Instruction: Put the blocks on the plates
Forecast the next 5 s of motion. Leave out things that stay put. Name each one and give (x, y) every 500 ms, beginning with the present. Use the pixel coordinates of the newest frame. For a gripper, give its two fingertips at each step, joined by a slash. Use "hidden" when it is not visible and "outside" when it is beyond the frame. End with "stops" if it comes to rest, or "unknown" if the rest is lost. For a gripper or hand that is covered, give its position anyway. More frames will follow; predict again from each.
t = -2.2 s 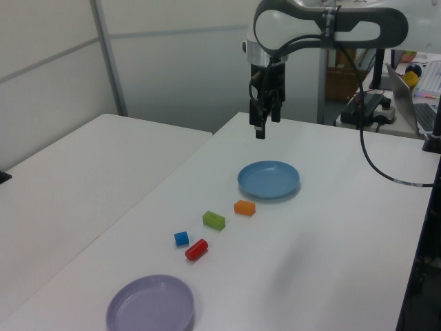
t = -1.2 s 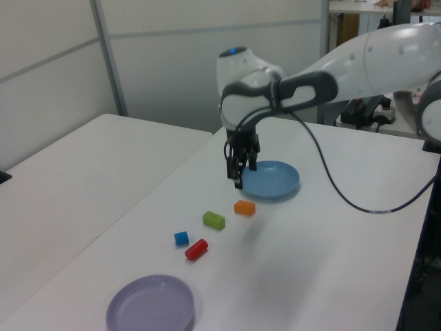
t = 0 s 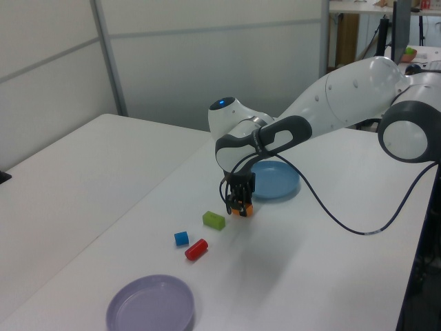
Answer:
orange block: (242, 209) (252, 178) (269, 179) (267, 184) stops
green block: (214, 221) (214, 221) (214, 221) (214, 221) (214, 221) (214, 219) (213, 216) (212, 215) (212, 215) (212, 215) (218, 211)
gripper: (249, 208)/(245, 215) (259, 178)/(253, 184) (276, 178)/(270, 184) (271, 176)/(258, 188) (238, 190)/(222, 204) (233, 212)/(218, 225) (227, 212)/(222, 216) (227, 205)/(220, 214) (213, 191)/(207, 211) (211, 210)/(209, 225) (213, 213)/(211, 220)

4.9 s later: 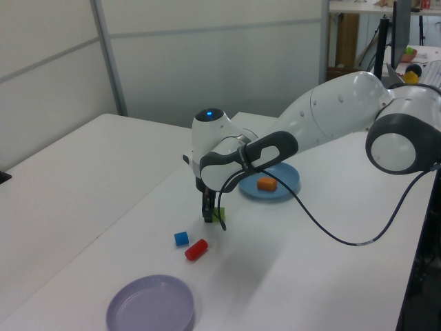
green block: (214, 214) (236, 194) (268, 165) (281, 170) stops
blue block: (181, 239) (181, 239) (181, 239) (181, 239) (181, 239) (181, 239) (181, 239) (181, 238) (181, 238) (179, 236) (168, 238)
gripper: (211, 213)/(209, 221) (231, 191)/(229, 198) (266, 163)/(263, 168) (280, 160)/(273, 169) (257, 166)/(247, 181) (216, 189)/(207, 207) (189, 221)/(184, 243) (181, 228)/(177, 248) (184, 232)/(182, 243) (182, 231)/(181, 241) (165, 236)/(163, 247)

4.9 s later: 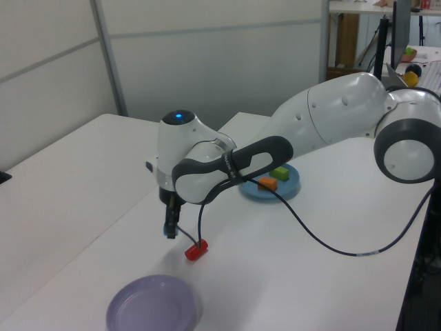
blue block: (171, 230) (156, 271) (158, 290) stops
red cylinder: (196, 250) (196, 250) (196, 250) (196, 250) (196, 250) (197, 250) (197, 249) (187, 248) (170, 263) (168, 294) (168, 298)
gripper: (172, 228)/(171, 238) (150, 273)/(147, 285) (160, 284)/(153, 304) (177, 232)/(165, 252) (212, 225)/(197, 248) (212, 234)/(196, 256) (206, 243)/(190, 262) (198, 237)/(185, 251) (167, 276)/(155, 296) (174, 294)/(163, 316) (177, 272)/(161, 302)

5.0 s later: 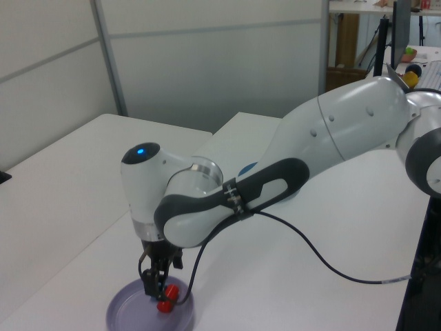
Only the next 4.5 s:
gripper: (177, 270)/(161, 300) (221, 178)/(201, 199) (262, 140)/(243, 158) (277, 138)/(258, 155) (274, 140)/(255, 157) (273, 141)/(254, 159) (271, 142)/(251, 159) stops

